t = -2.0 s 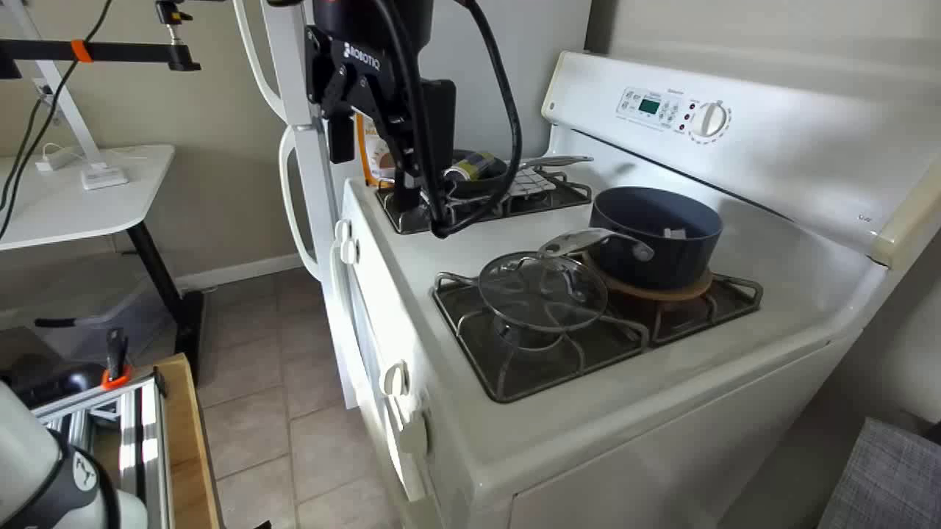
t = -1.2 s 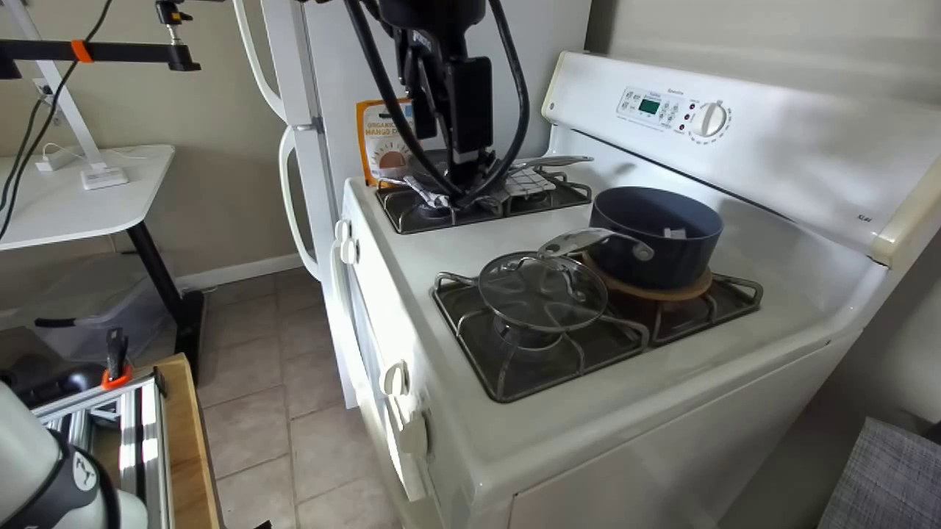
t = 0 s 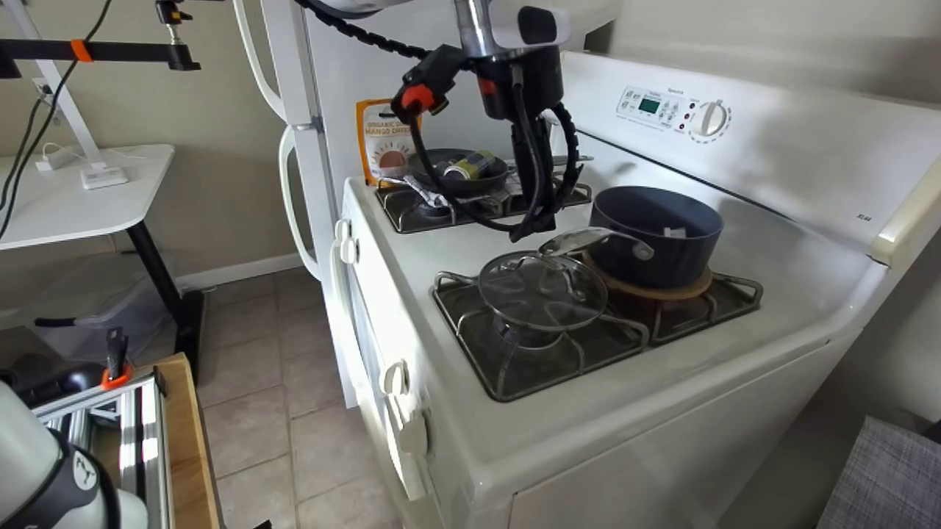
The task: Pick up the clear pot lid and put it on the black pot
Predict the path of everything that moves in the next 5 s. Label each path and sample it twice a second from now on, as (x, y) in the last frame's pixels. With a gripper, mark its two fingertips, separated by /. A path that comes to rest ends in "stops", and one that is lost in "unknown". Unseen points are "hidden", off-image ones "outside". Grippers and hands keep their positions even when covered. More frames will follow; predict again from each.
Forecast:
gripper: (548, 229)/(540, 191) (514, 229)/(522, 208) (513, 231)/(525, 209) (518, 233)/(530, 211) (513, 241)/(531, 216) (506, 245)/(531, 220) (500, 253)/(531, 230) (510, 267)/(536, 247) (521, 274)/(536, 263) (530, 272)/(535, 268) (525, 252)/(529, 248)

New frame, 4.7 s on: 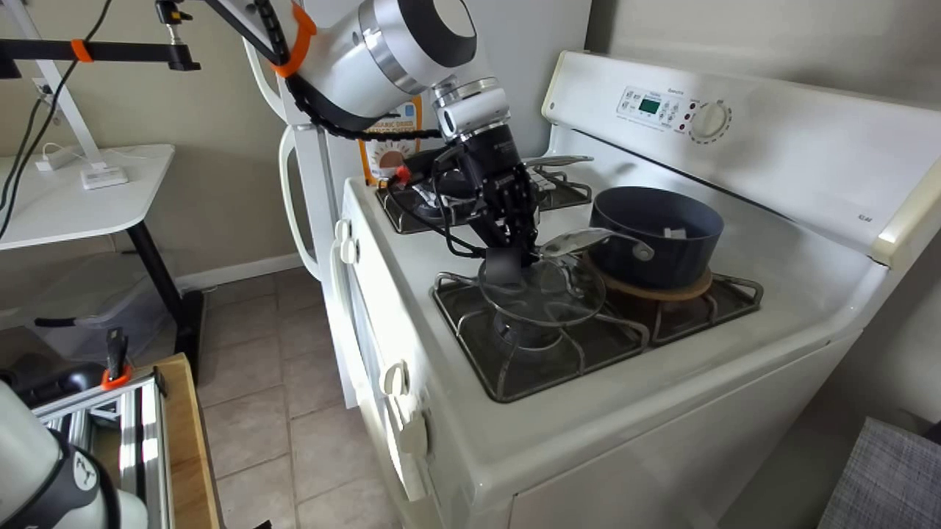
clear glass pot lid: (541, 285) (533, 262) (525, 242) (519, 223) (524, 197) (547, 170) (580, 154) (615, 165) (650, 176) (665, 185) (665, 193)
gripper: (528, 267)/(533, 263) (522, 238)/(526, 234) (518, 225)/(522, 221) (511, 206)/(514, 203) (517, 180)/(519, 178) (530, 152)/(533, 150) (574, 129)/(575, 127) (626, 137)/(627, 136) (656, 156)/(657, 154) (650, 173)/(651, 171) (654, 175)/(655, 173)

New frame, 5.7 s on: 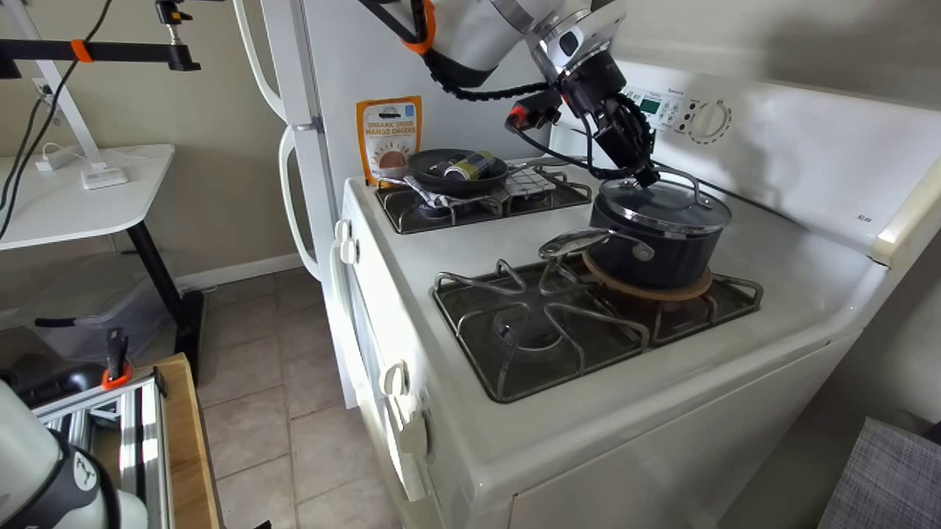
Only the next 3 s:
gripper: (654, 183)/(655, 181) (648, 183)/(650, 180) (645, 182)/(646, 180) (649, 188)/(650, 185) (645, 194)/(648, 191) (623, 188)/(633, 177) (580, 165)/(591, 153)

